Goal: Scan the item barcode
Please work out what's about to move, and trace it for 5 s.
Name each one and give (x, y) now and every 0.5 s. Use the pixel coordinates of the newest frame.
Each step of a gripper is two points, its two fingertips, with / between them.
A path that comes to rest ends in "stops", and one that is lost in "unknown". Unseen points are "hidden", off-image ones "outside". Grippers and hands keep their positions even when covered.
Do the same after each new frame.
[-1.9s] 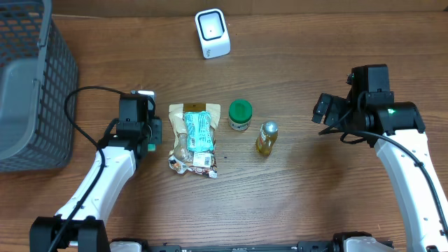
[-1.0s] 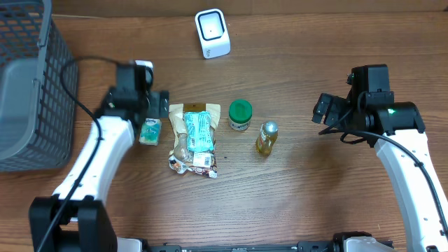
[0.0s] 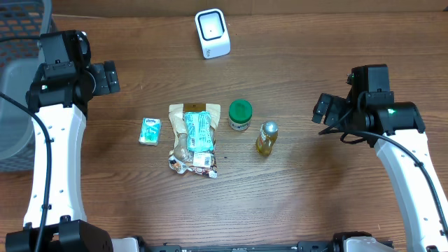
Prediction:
robot's right gripper: (317, 111)/(352, 121) (317, 111)/(352, 121) (319, 111)/(355, 120) (321, 110)/(359, 116) (316, 100)/(354, 106) (308, 108)/(337, 109) (278, 116)/(309, 114) (266, 112)/(294, 113) (262, 120)/(289, 121) (261, 130)/(288, 131) (260, 131)/(285, 131)

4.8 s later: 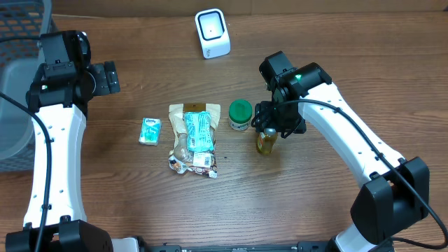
robot's right gripper: (260, 129)/(286, 129) (264, 132)/(280, 132) (260, 132)/(282, 132) (257, 132)/(279, 132) (257, 132)/(279, 132) (257, 133)/(279, 133) (253, 131)/(287, 134) (259, 131)/(283, 132) (261, 131)/(285, 133) (262, 131)/(285, 133) (269, 133)/(280, 134)

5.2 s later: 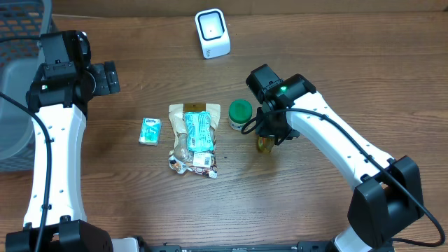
yellow bottle with silver cap: (267, 137) (263, 130) (246, 128) (237, 137) (237, 139) (237, 139) (239, 143) (249, 123) (272, 43) (236, 22) (218, 4)
robot's right gripper: (269, 133)/(280, 134) (266, 123)/(278, 124) (260, 121)/(267, 121) (253, 128)/(259, 127) (254, 130)/(259, 129) (254, 130)/(259, 129) (255, 134)/(260, 132) (258, 117)/(265, 117) (292, 34)/(304, 32) (236, 21)/(246, 15) (226, 9)/(235, 1)

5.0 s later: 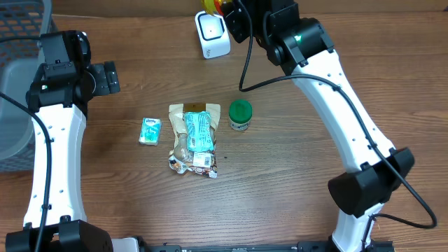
yellow bottle with silver cap: (218, 4) (215, 7) (213, 4) (212, 5) (213, 7) (214, 9) (214, 10) (215, 12) (223, 11) (280, 44) (325, 91)
robot's right gripper: (227, 9)/(236, 1) (224, 9)/(231, 0) (214, 13)/(219, 4) (215, 10)/(219, 1) (215, 17)/(219, 9) (214, 17)/(218, 9) (215, 20)/(219, 12) (216, 21)/(220, 14) (222, 18)/(229, 11) (291, 31)/(302, 27) (338, 87)/(348, 90)

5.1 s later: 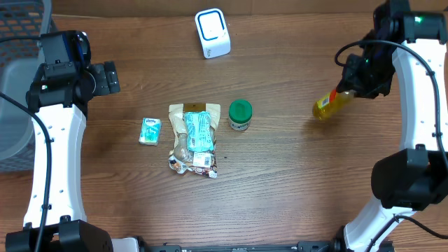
robot's right gripper: (341, 92)/(351, 95) (343, 95)/(352, 99) (346, 96)/(356, 100) (338, 93)/(347, 96) (328, 92)/(359, 99) (330, 72)/(368, 82) (282, 79)/(308, 84) (244, 95)/(274, 97) (237, 98)/(266, 104) (238, 105)/(266, 112) (234, 105)/(268, 113)

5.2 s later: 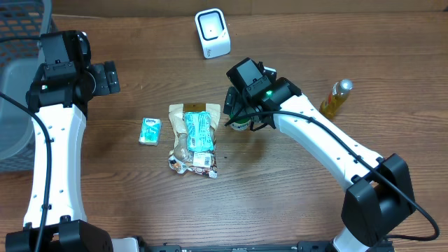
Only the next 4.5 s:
white jar with green lid: (240, 115) (242, 118) (245, 121) (247, 124) (251, 128) (255, 133) (257, 137) (254, 139) (251, 140) (248, 138)
robot's right gripper: (233, 105)/(266, 113) (230, 106)/(262, 113) (230, 108)/(256, 114) (242, 122)/(262, 124) (245, 138)/(273, 135) (246, 133)/(278, 139) (248, 133)/(271, 139) (249, 136)/(269, 139) (242, 142)/(262, 139) (236, 140)/(262, 136)

